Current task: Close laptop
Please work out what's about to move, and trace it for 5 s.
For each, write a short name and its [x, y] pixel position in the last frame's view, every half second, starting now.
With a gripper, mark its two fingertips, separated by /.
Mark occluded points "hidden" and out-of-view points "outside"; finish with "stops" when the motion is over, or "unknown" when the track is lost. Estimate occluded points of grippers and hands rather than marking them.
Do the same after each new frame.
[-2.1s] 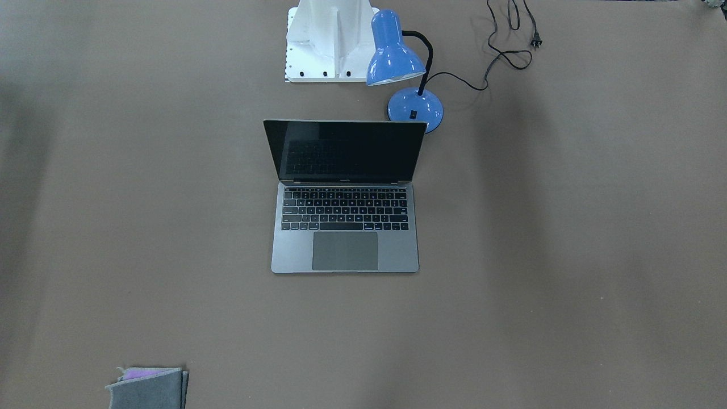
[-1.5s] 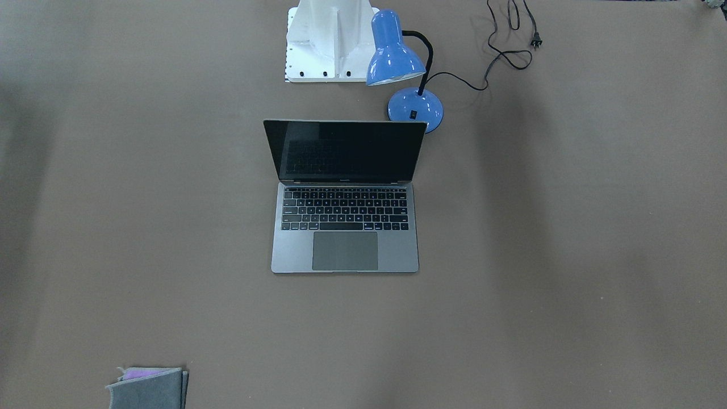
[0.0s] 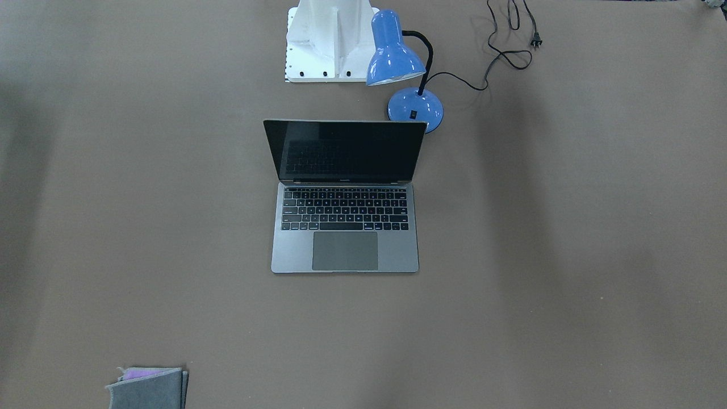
robot's left gripper: outside outside outside outside outside/[689, 182] [608, 204]/[584, 204] [524, 189]/[524, 189] [478, 157]/[478, 157] [448, 139]/[448, 139] [427, 126]/[427, 126] [419, 119]/[419, 119]
robot's right gripper: outside outside outside outside outside [49, 201]/[24, 204] [111, 172]/[111, 172] [190, 119]/[190, 119] [209, 105]/[209, 105] [222, 98]/[222, 98] [241, 92]/[241, 92]

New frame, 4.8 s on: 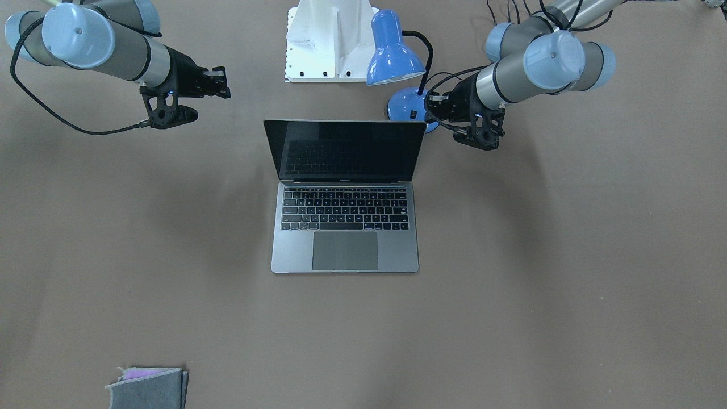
silver laptop: [345, 194] [345, 194] [345, 194] [345, 195] [345, 197] [345, 199] [345, 203] [345, 212] [345, 221] stops
robot's left gripper: [422, 121]/[422, 121] [416, 118]/[416, 118] [406, 116]/[406, 116] [403, 115]/[403, 115] [394, 116]/[394, 116] [395, 124]/[395, 124] [400, 142]/[400, 142] [398, 160]/[398, 160] [401, 178]/[401, 178] [401, 201]/[401, 201] [402, 221]/[402, 221]
robot's right gripper: [232, 94]/[232, 94] [257, 91]/[257, 91] [271, 99]/[271, 99] [276, 119]/[276, 119] [280, 133]/[280, 133] [274, 139]/[274, 139] [277, 144]/[277, 144] [277, 155]/[277, 155] [275, 181]/[275, 181] [277, 198]/[277, 198] [279, 215]/[279, 215]

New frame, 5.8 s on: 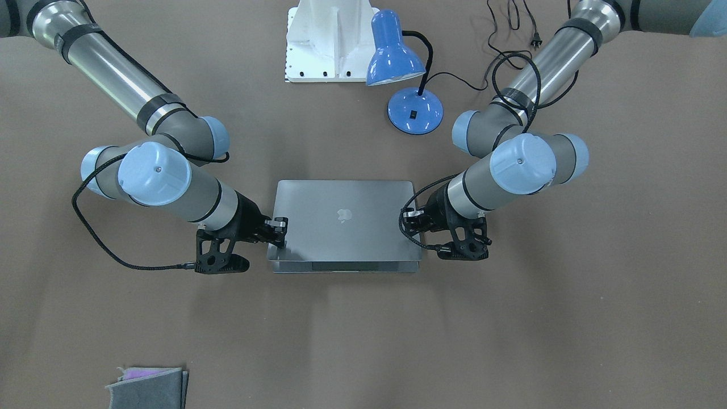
robot's left gripper: [404, 235]/[404, 235] [400, 246]/[400, 246] [397, 251]/[397, 251] [396, 250]/[396, 250] [424, 249]/[420, 249] [584, 276]/[550, 277] outside/[719, 229] outside outside stops
robot's right gripper: [284, 243]/[284, 243] [285, 249]/[285, 249] [285, 251]/[285, 251] [283, 253]/[283, 253] [245, 255]/[239, 256] [138, 280]/[106, 284] outside outside outside outside outside

